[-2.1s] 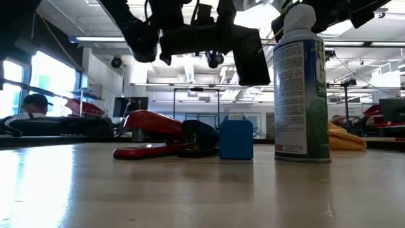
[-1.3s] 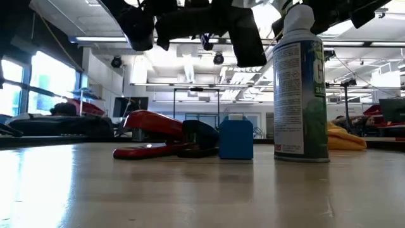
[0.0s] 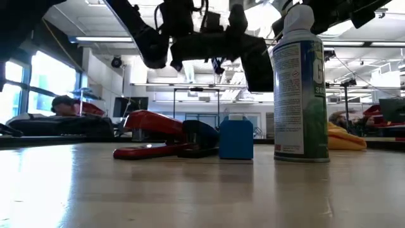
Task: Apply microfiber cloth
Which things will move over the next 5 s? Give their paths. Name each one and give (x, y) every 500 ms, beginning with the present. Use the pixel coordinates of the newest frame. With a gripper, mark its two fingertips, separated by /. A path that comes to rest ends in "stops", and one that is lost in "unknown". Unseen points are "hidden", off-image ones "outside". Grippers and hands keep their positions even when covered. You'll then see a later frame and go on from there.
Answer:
black smartphone: (258, 65) (252, 45) (245, 68) (233, 75) (252, 69) (260, 65) (261, 64) (260, 65) (258, 68) (255, 72) (255, 71)
left gripper: (259, 49)/(261, 51) (255, 26)/(256, 28) (255, 49)/(256, 52) (246, 61)/(244, 65) (259, 67)/(257, 70) (266, 63)/(265, 68) (267, 62)/(266, 67) (267, 64)/(265, 69) (266, 68)/(264, 73) (265, 72)/(262, 77) (265, 71)/(262, 76)
right gripper: (289, 30)/(304, 32) (289, 30)/(304, 32) (289, 30)/(304, 32) (289, 29)/(304, 31) (291, 21)/(304, 22) (289, 26)/(304, 27) (287, 28)/(303, 30) stops

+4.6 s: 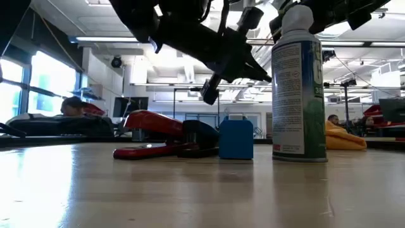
black smartphone: (254, 73) (255, 71) (252, 73) (254, 75) (256, 77) (255, 76) (254, 75) (226, 60) (169, 41) (140, 27) (135, 22)
left gripper: (265, 73)/(262, 78) (265, 71)/(263, 76) (262, 73)/(259, 78) (266, 75)/(264, 80) (269, 76)/(267, 81) (269, 74)/(266, 80) (268, 73)/(266, 78) (239, 54)/(237, 58) (184, 21)/(182, 24) (146, 5)/(148, 8) (139, 1)/(141, 4)
right gripper: (285, 31)/(302, 33) (286, 31)/(302, 33) (286, 31)/(302, 33) (286, 31)/(303, 33) (287, 31)/(303, 33) (287, 31)/(303, 33) (287, 31)/(303, 33) (287, 26)/(301, 27) (295, 8)/(305, 8) (297, 5)/(303, 5) outside

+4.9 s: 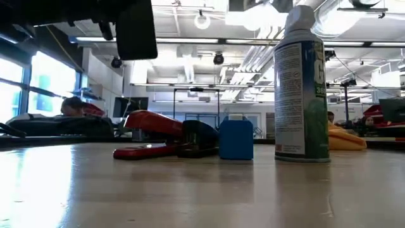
glass cleaner spray can: (301, 85) (301, 85) (302, 85) (303, 84) (348, 65) (394, 44) hidden hidden hidden hidden hidden
right gripper: outside (297, 9)/(310, 9) (286, 13)/(314, 15) (288, 27)/(314, 20) outside outside outside outside outside outside (301, 40)/(309, 42)

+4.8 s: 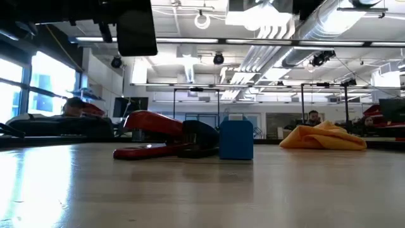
black smartphone: (135, 19) (135, 28) (138, 38) (155, 55) (173, 71) (189, 76) (192, 52) (194, 43) (195, 42) (194, 43) (192, 48)
orange microfiber cloth: (323, 137) (323, 137) (314, 131) (272, 103) (230, 74) (196, 62) (201, 40) (203, 32) (203, 33) (205, 37) (206, 44)
left gripper: (140, 1)/(142, 3) (142, 9)/(144, 12) (146, 20)/(148, 23) (161, 40)/(162, 44) (177, 60)/(176, 64) (194, 68)/(192, 73) (197, 47)/(196, 52) (198, 41)/(198, 47) (196, 41)/(196, 49) (193, 41)/(193, 49) (192, 45)/(191, 52)
right gripper: (297, 15)/(304, 20) (307, 76)/(316, 76) (306, 118)/(317, 114) (269, 86)/(277, 85) (232, 54)/(236, 56) (185, 44)/(190, 47) (195, 32)/(199, 36) (198, 28)/(202, 32) (199, 27)/(202, 32) (197, 29)/(201, 33) (193, 32)/(197, 36)

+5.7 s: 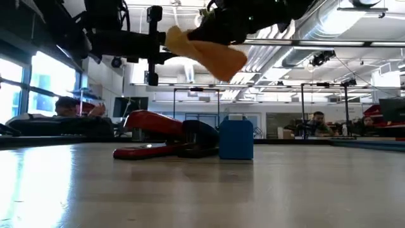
black smartphone: (190, 54) (191, 55) (192, 54) (193, 52) (193, 41) (197, 33) (190, 32) (181, 14) (187, 20) (197, 37) (196, 33)
orange microfiber cloth: (208, 54) (213, 32) (212, 44) (211, 65) (198, 32) (197, 16) (194, 52) (233, 46) (222, 48) (218, 32) (206, 34)
left gripper: (189, 49)/(189, 55) (187, 49)/(185, 55) (189, 47)/(188, 53) (193, 46)/(192, 51) (196, 36)/(194, 42) (197, 29)/(197, 35) (192, 19)/(191, 24) outside outside (208, 37)/(206, 45) (208, 27)/(206, 34)
right gripper: (187, 35)/(191, 40) (201, 6)/(205, 9) (201, 16)/(205, 20) (198, 37)/(202, 42) (199, 3)/(203, 8) (192, 11)/(196, 16) (216, 24)/(220, 29) (242, 18)/(244, 23) (220, 21)/(223, 26) (200, 14)/(204, 19) (194, 16)/(199, 21)

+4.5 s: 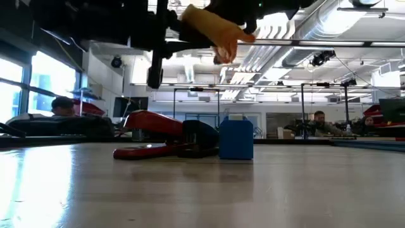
black smartphone: (197, 37) (196, 33) (197, 35) (196, 22) (194, 8) (196, 8) (202, 12) (207, 15) (207, 12) (208, 10) (210, 18)
orange microfiber cloth: (218, 32) (206, 34) (220, 34) (217, 32) (214, 29) (205, 24) (211, 19) (207, 30) (200, 48) (194, 42) (196, 32)
left gripper: (208, 37)/(206, 45) (208, 27)/(206, 34) (212, 26)/(210, 33) outside outside outside (214, 1)/(212, 5) (217, 1)/(215, 5) (217, 1)/(215, 4) (218, 0)/(216, 3) (221, 4)/(220, 8)
right gripper: (200, 14)/(204, 19) (194, 16)/(199, 21) (205, 15)/(209, 19) (207, 10)/(212, 15) (210, 6)/(214, 11) (212, 0)/(216, 3) (212, 1)/(216, 4) (205, 12)/(209, 16) (194, 19)/(199, 24) (191, 16)/(196, 22) (196, 14)/(201, 19)

